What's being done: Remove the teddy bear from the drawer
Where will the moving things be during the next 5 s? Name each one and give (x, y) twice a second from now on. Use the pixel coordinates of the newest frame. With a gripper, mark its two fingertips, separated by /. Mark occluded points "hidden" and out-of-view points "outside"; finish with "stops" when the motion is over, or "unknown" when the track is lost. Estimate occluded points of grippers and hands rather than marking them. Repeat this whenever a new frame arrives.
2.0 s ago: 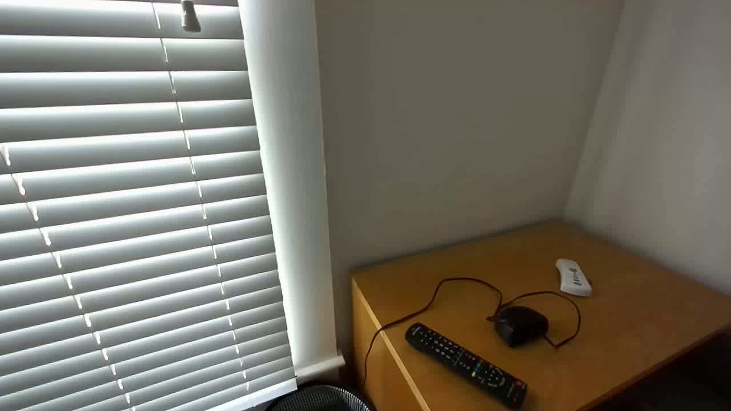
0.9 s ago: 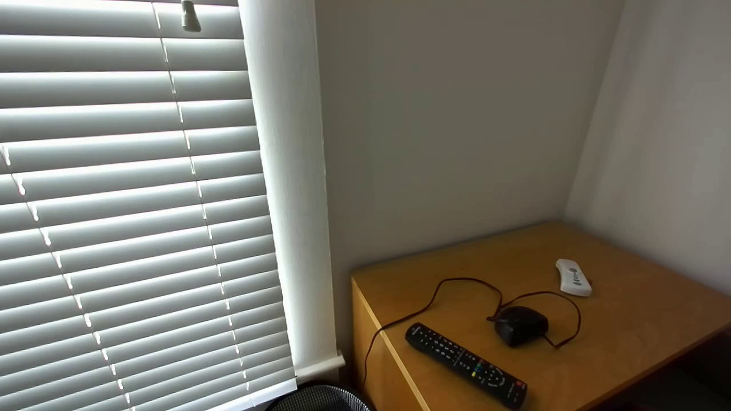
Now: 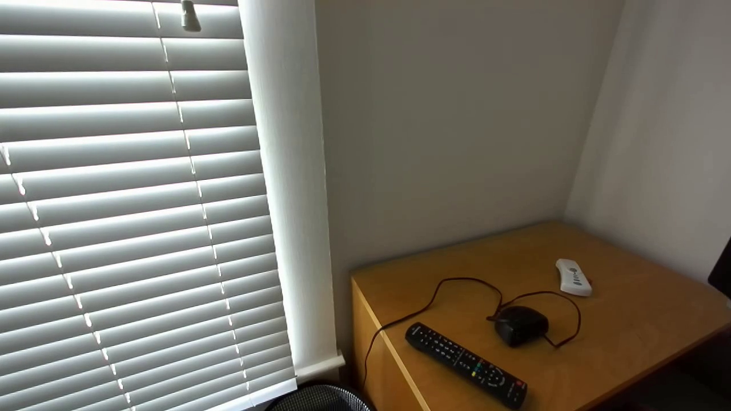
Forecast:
gripper: outside outside/(716, 365) outside/(674, 372) outside/(662, 386) outside/(658, 386) outside outside outside outside outside outside

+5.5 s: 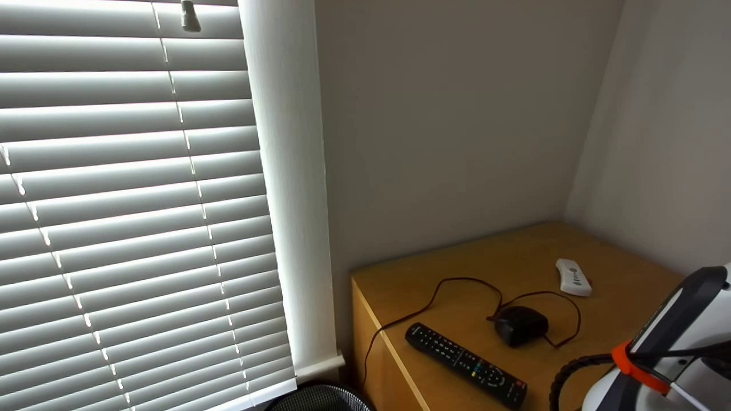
white teddy bear: hidden hidden hidden hidden hidden hidden hidden (642, 404) (633, 360) (624, 333) (582, 302)
gripper: outside outside outside outside outside outside outside outside (635, 339)/(635, 339) (633, 343)/(633, 343) (590, 304)/(590, 304)

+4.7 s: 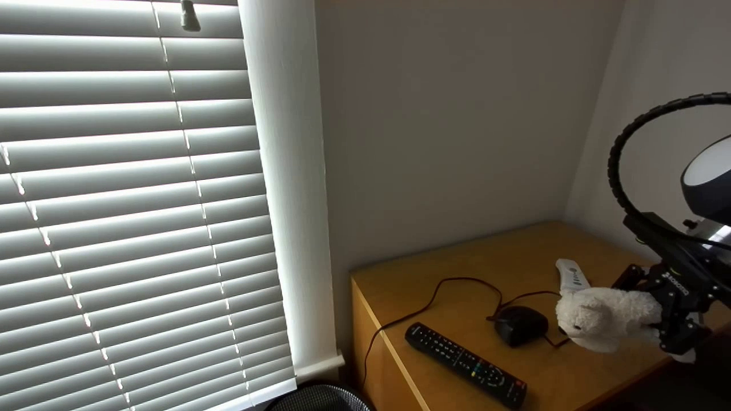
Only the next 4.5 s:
white teddy bear: (619, 321) (558, 287) (531, 259) (517, 253) (518, 261) (522, 266) stops
gripper: (622, 329)/(622, 329) (565, 297)/(565, 297) (541, 269)/(541, 269) (524, 261)/(527, 257) (519, 258)/(531, 241) (534, 255)/(547, 232) (574, 244)/(584, 221) (646, 249)/(643, 218) outside/(726, 224) outside

